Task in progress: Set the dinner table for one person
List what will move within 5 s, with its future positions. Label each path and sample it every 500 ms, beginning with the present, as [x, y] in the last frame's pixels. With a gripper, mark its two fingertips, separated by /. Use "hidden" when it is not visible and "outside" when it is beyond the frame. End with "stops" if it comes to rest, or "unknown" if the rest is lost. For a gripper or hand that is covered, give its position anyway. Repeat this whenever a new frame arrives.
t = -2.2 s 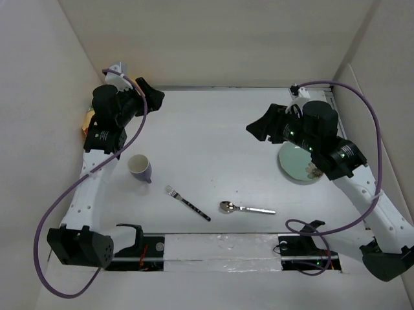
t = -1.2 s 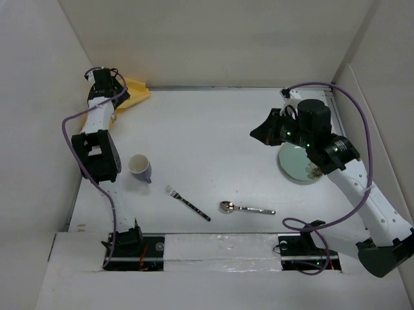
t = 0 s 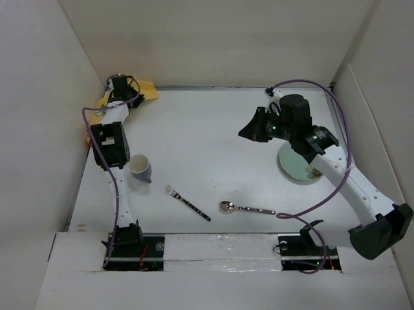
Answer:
yellow placemat with car print: [116, 105] [194, 101] [204, 117] [207, 123] [204, 124] [204, 123] [209, 123] [220, 125] [223, 127] [226, 124] [228, 114]
robot's left gripper: [144, 99]/[145, 98] [202, 67]/[203, 67] [208, 81]/[210, 81] [216, 116]/[225, 114] [201, 119]/[207, 118] [213, 139]/[224, 137] [217, 132]/[218, 132] [210, 123]/[212, 123] [233, 163]/[246, 166] [234, 149]/[242, 150] [220, 137]/[222, 138]
robot's right gripper: [238, 133]/[238, 133] [241, 124]/[241, 124] [255, 129]/[259, 130] [242, 144]/[252, 147] [238, 137]/[243, 140] [239, 132]/[245, 136] [242, 125]/[242, 125] [254, 103]/[254, 103] [260, 121]/[260, 121] [264, 120]/[264, 120] [276, 111]/[276, 111]

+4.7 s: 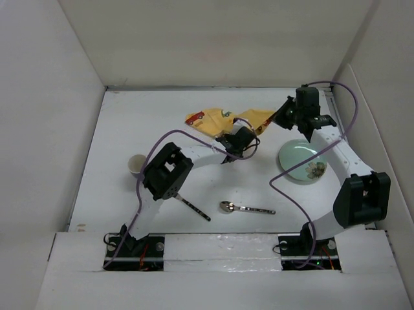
yellow placemat with car print: [229, 122] [227, 106] [223, 79] [219, 110] [220, 122] [222, 124] [223, 125] [223, 125] [224, 125] [221, 128] [217, 131]
robot's left gripper: [232, 150]/[234, 151] [189, 93]/[192, 93] [156, 51]/[158, 50] [148, 131]/[162, 129] [151, 130]/[163, 128] [155, 141]/[164, 139] [157, 151]/[166, 149] [161, 147]/[163, 146] [158, 128]/[159, 127] [156, 133]/[157, 132] [150, 138]/[152, 138]
robot's right gripper: [270, 117]/[270, 117] [282, 98]/[282, 98] [280, 46]/[280, 46] [261, 144]/[261, 144] [261, 145]/[270, 148] [274, 141]/[274, 141] [268, 152]/[271, 153] [269, 153]/[273, 155] [269, 160]/[274, 165] [266, 158]/[271, 163] [269, 166]/[270, 166]

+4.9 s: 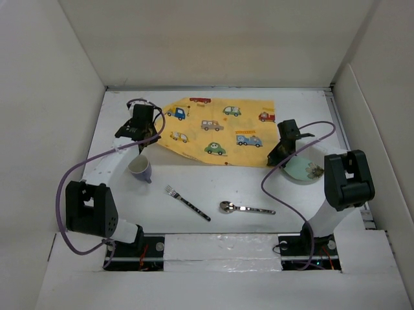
yellow placemat with car print: [217, 131] [215, 134] [213, 136] [213, 136] [213, 136] [216, 116] [217, 103] [212, 87] [210, 113] [210, 131] [211, 137]
robot's left gripper: [150, 138]/[152, 138] [146, 119]/[148, 119] [151, 126]/[153, 125] [152, 126]/[154, 126] [152, 125]/[154, 125] [147, 93]/[149, 93] [123, 52]/[126, 51] [127, 57]/[129, 55] [141, 131]/[142, 130] [144, 150]/[145, 149] [143, 153]/[144, 152]
robot's right gripper: [269, 165]/[269, 165] [271, 167]/[277, 172] [263, 175]/[270, 180] [262, 178]/[265, 180] [263, 176]/[264, 177] [266, 120]/[266, 120] [306, 59]/[306, 59] [292, 50]/[292, 50] [277, 130]/[277, 130] [275, 151]/[275, 151] [276, 166]/[276, 166]

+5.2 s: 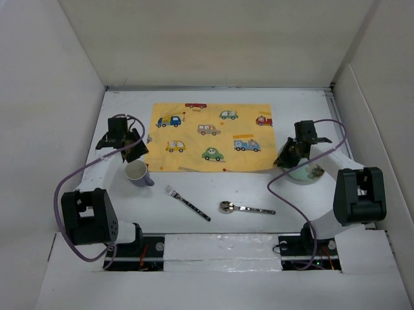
green plate with flower: [302, 160] [302, 160] [304, 157] [310, 149] [236, 109] [213, 125] [207, 135] stops
purple mug: [138, 174] [138, 174] [138, 174] [138, 174] [138, 174] [138, 174] [138, 174] [138, 174] [138, 174] [138, 174] [147, 165]
robot's left gripper: [139, 156]/[147, 152] [144, 128]/[146, 128] [163, 140]/[169, 138] [164, 140]/[169, 137] [160, 126]/[165, 124] [153, 129]/[158, 126] [150, 128]/[158, 125] [149, 115]/[151, 114] [146, 112]/[154, 109] [148, 101]/[155, 98] [149, 101]/[156, 98]
robot's right gripper: [274, 163]/[277, 165] [310, 158]/[310, 158] [310, 176]/[311, 186] [317, 161]/[317, 161] [252, 118]/[252, 118] [225, 132]/[225, 132] [220, 138]/[226, 144] [236, 135]/[236, 135] [158, 186]/[169, 182] [143, 182]/[155, 176] [146, 180]/[148, 178]

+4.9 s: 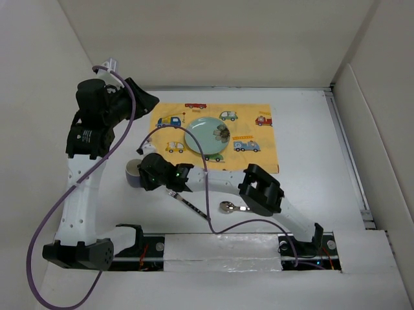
purple mug: [136, 174] [208, 110] [260, 106] stops
fork with dark handle: [188, 203] [188, 203] [188, 203] [188, 203] [188, 203] [188, 203] [188, 203] [188, 203] [190, 198] [173, 137] [177, 134]
robot's left gripper: [150, 101]/[157, 98] [161, 110]/[168, 107] [203, 110]/[211, 109] [188, 159]/[198, 159] [174, 180]/[184, 179] [173, 190]/[182, 188] [185, 203]/[198, 198] [190, 211]/[198, 205] [191, 207]/[194, 205] [172, 141]/[175, 140] [177, 138]/[179, 138]
robot's right gripper: [142, 181]/[144, 180] [209, 120]/[211, 120] [257, 113]/[259, 113] [260, 109]/[262, 110] [256, 109]/[268, 112] [270, 99]/[270, 99] [264, 141]/[269, 143] [258, 153]/[263, 154] [251, 164]/[256, 164] [256, 163]/[256, 163] [257, 168]/[264, 169]

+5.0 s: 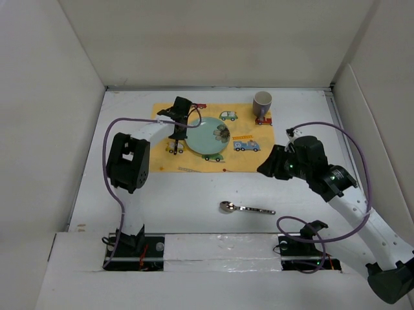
metal spoon: [247, 209] [247, 209] [247, 209] [247, 209] [244, 210] [235, 206] [235, 196] [235, 129] [240, 132] stops
robot's left gripper: [176, 138]/[179, 138] [174, 140]/[177, 140] [168, 139]/[178, 140] [164, 105]/[177, 103] [159, 99]/[172, 97] [157, 112]/[169, 110] [155, 117]/[167, 115] [162, 131]/[173, 129] [165, 136]/[176, 135] stops
robot's right gripper: [257, 169]/[264, 170] [254, 189]/[266, 192] [245, 203]/[262, 200] [240, 215]/[256, 207] [243, 210]/[246, 209] [230, 203]/[240, 201] [236, 208]/[236, 208] [235, 132]/[236, 132] [241, 134]/[242, 134] [243, 136]/[243, 136] [238, 135]/[247, 136]

